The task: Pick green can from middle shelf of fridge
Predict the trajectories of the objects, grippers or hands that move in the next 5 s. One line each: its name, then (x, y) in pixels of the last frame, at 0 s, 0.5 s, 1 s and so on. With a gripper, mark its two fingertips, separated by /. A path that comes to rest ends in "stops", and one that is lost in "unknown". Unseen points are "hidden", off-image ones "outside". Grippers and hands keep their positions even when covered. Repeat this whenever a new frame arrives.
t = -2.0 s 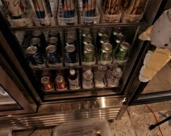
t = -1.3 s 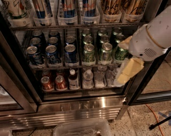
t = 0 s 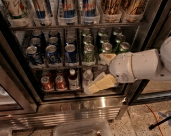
robot gripper: (86, 92)/(100, 55) (78, 91)/(96, 57) (74, 91)/(93, 57) (71, 91)/(93, 57) (71, 90)/(96, 57) (73, 88)/(101, 57) (77, 85)/(110, 58) (71, 81)/(107, 54) (67, 78)/(103, 53) (67, 77)/(104, 57) (71, 77)/(107, 58)

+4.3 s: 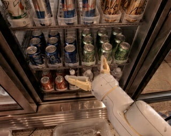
robot gripper: (66, 77)/(103, 56) (70, 77)/(106, 58) (71, 79)/(107, 61) (72, 80)/(108, 64) (73, 80)/(107, 65) (74, 77)/(108, 64) (77, 70)/(110, 59) (80, 68)/(106, 59) (83, 66)/(102, 59) (85, 65)/(100, 59) (83, 65)/(102, 59)

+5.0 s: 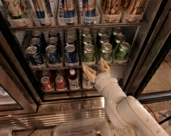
green can: (88, 53) (88, 53) (88, 53) (88, 53) (88, 53) (88, 53) (88, 53) (89, 53) (89, 53) (89, 52) (90, 49)
robot gripper: (83, 65)/(102, 59) (81, 65)/(102, 58) (80, 64)/(102, 56) (79, 62)/(100, 54) (78, 59)/(98, 52) (78, 57)/(97, 50) (78, 55)/(96, 49) (80, 54)/(95, 50) (81, 53)/(95, 49) (81, 53)/(96, 49) (81, 50)/(96, 46)

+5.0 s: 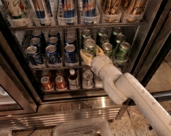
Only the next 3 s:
green can: (90, 49) (89, 47) (80, 51) (72, 56) (74, 58) (71, 59) (68, 63)
green can: (88, 46) hidden hidden (89, 53) stops
green can: (86, 39) (87, 40) (87, 42) (88, 45) stops
robot gripper: (81, 50)/(96, 46) (81, 49)/(95, 43) (71, 55)/(86, 47) (64, 61)/(78, 51) (66, 65)/(80, 53) (65, 66)/(77, 54) (62, 71)/(74, 56)

